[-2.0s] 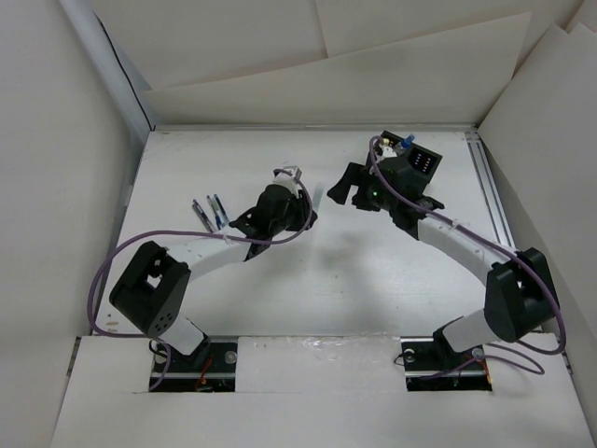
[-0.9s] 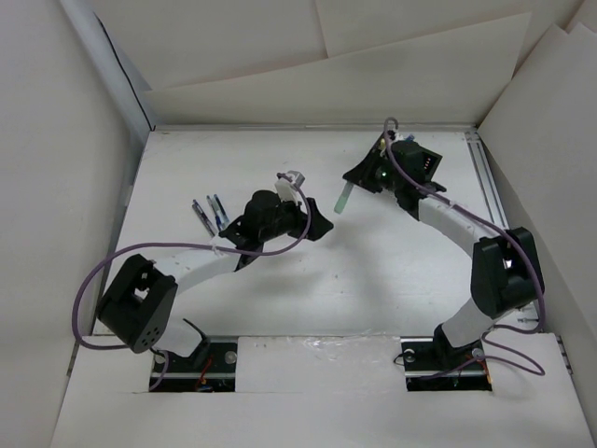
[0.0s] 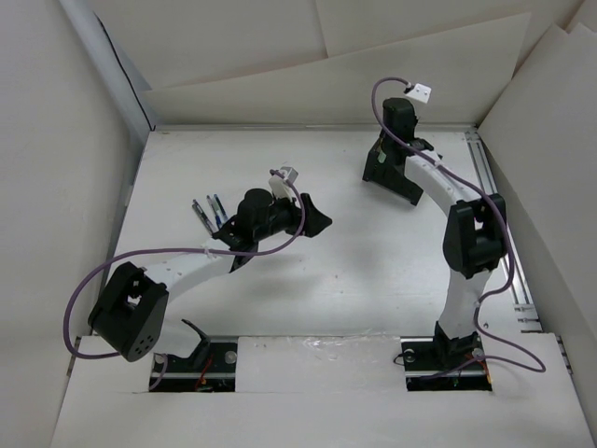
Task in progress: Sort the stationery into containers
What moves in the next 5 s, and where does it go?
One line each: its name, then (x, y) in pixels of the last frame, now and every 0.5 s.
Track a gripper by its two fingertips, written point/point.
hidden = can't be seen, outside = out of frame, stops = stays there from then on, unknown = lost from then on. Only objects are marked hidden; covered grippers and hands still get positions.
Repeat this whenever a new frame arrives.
pale green highlighter: (382, 152) hidden hidden hidden hidden (395, 152) stops
robot's left gripper: (313, 215)/(331, 220) (313, 216)/(331, 221) (311, 215)/(330, 219) (297, 214)/(317, 214) (276, 211)/(291, 208) (238, 201)/(244, 197) (229, 211)/(233, 208) (225, 212)/(229, 209) (223, 219)/(228, 216) (225, 218)/(228, 215) (229, 215)/(231, 214)
robot's right gripper: (397, 125)/(400, 126) (403, 116)/(406, 118) (401, 124)/(404, 125) (391, 141)/(398, 144) (380, 118)/(403, 130) (358, 198)/(358, 198) (348, 208)/(348, 208) stops

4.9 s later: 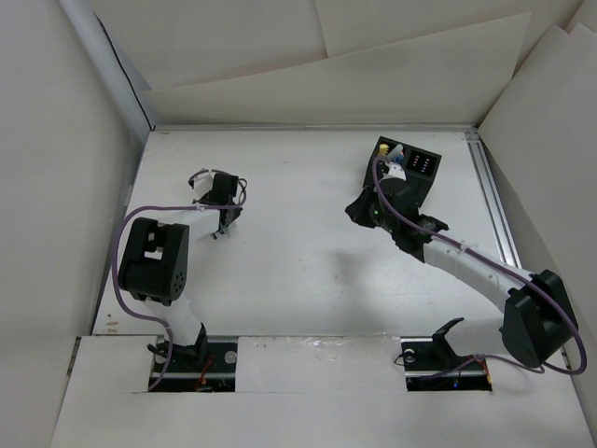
dark blue pen: hidden hidden hidden hidden (316, 206) (327, 213) (331, 211) (366, 191) (434, 145) (433, 157) hidden
robot's left gripper: (228, 216)/(231, 214) (230, 217)/(234, 213) (236, 219)/(239, 217) (252, 215)/(255, 213) (307, 222)/(310, 222) (320, 228)/(323, 229) (319, 226)/(330, 230) (303, 216)/(318, 219) (278, 218)/(291, 216) (271, 218)/(283, 215) (249, 219)/(260, 214)
robot's right gripper: (347, 208)/(348, 209) (346, 206)/(352, 208) (349, 205)/(355, 207) (345, 206)/(356, 209) (326, 201)/(346, 205) (322, 201)/(332, 204) (323, 197)/(324, 197) (370, 165)/(371, 166) (460, 124)/(461, 125) (460, 134)/(461, 135) (436, 132)/(452, 151)

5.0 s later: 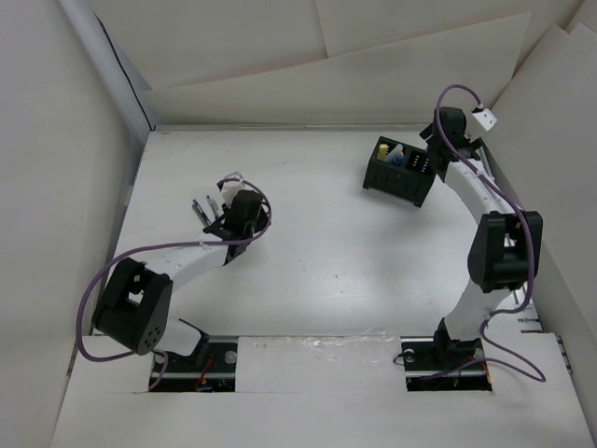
clear green pen: (217, 214) hidden hidden hidden hidden hidden hidden (331, 222) (336, 224) (338, 224) (365, 201)
robot's left gripper: (251, 219)/(262, 214) (238, 218)/(246, 212) (229, 223)/(236, 219) (223, 239)/(228, 235) (227, 233)/(232, 229) (229, 230)/(232, 228) (268, 230)/(271, 229) (314, 234)/(317, 235) (326, 240)/(328, 241) (327, 240)/(329, 241) (317, 229)/(331, 233)
robot's right gripper: (436, 133)/(452, 151) (409, 158)/(409, 158) (380, 183)/(382, 185) (373, 186)/(378, 189) (369, 188)/(374, 191) (367, 188)/(373, 192) (346, 190)/(362, 198) (330, 200)/(344, 206) (334, 201)/(343, 206) (336, 204)/(337, 205) (365, 182)/(366, 183)

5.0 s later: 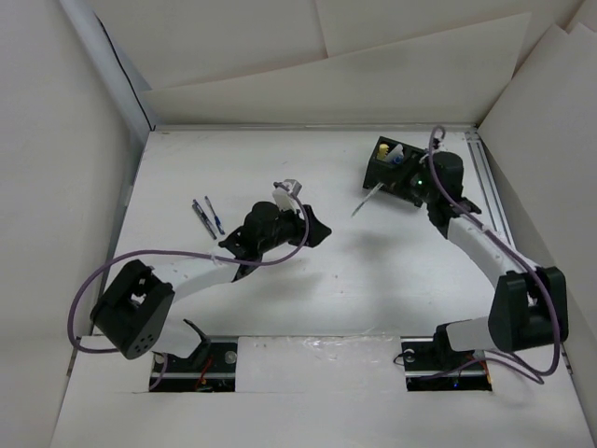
clear green pen: (368, 199) (435, 136) hidden hidden hidden hidden (427, 162) stops
blue and white pen: (215, 216) (215, 216) (215, 216) (215, 216) hidden (215, 216) (215, 216) (217, 214) (227, 213) (254, 205) (300, 212)
robot's left gripper: (315, 226)/(330, 230) (301, 217)/(316, 219) (280, 217)/(296, 215) (248, 218)/(261, 212) (231, 222)/(236, 219) (211, 212)/(219, 205) (212, 219)/(219, 213) (217, 220)/(221, 217) (225, 216)/(227, 214) (256, 208)/(259, 207) (299, 218)/(301, 218)
robot's right gripper: (377, 175)/(377, 176) (464, 117)/(465, 118) (446, 142)/(447, 144) (437, 132)/(452, 150) (391, 177)/(391, 177) (374, 183)/(379, 186) (371, 185)/(376, 188) (369, 186)/(374, 189) (365, 185)/(376, 191) (343, 190)/(363, 197) (313, 197)/(330, 204)

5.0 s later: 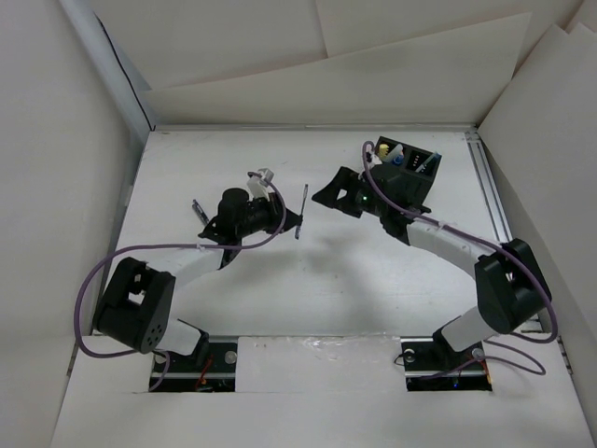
blue and white pen: (301, 212) (313, 224) (318, 220) (387, 175) (435, 148) hidden hidden (430, 163) stops
robot's left gripper: (299, 218)/(301, 218) (312, 228)/(313, 228) (308, 225)/(317, 228) (299, 211)/(311, 215) (282, 215)/(295, 215) (261, 221)/(273, 218) (232, 218)/(243, 212) (211, 215)/(215, 211) (206, 220)/(212, 215) (207, 222)/(212, 218) (209, 225)/(213, 222)
robot's right gripper: (313, 197)/(330, 204) (308, 196)/(312, 198) (312, 195)/(313, 195) (411, 145)/(412, 146) (468, 125)/(469, 126) (439, 132)/(449, 143) (417, 141)/(417, 142) (368, 191)/(368, 191) (356, 202)/(361, 204) stops

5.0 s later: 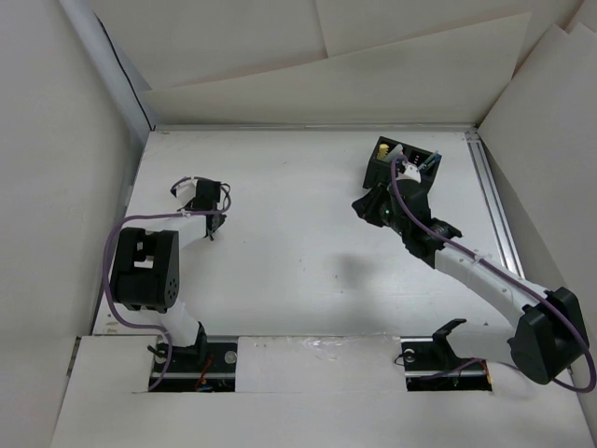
dark purple pen: hidden hidden (275, 195) (301, 198) (320, 217) (322, 216) (330, 209) (400, 170) (436, 153) hidden hidden
robot's left gripper: (209, 225)/(213, 222) (217, 221)/(220, 219) (245, 208)/(247, 207) (296, 213)/(298, 213) (315, 222)/(316, 223) (317, 224)/(318, 224) (314, 222)/(321, 225) (287, 204)/(299, 205) (255, 206)/(268, 202) (235, 216)/(246, 210) (205, 217)/(214, 209)
robot's right gripper: (354, 203)/(358, 205) (353, 202)/(361, 205) (350, 202)/(365, 208) (329, 207)/(347, 213) (317, 200)/(332, 207) (325, 199)/(328, 201) (328, 194)/(329, 195) (419, 152)/(420, 153) (457, 144)/(458, 146) (430, 136)/(446, 154) (412, 157)/(412, 157)

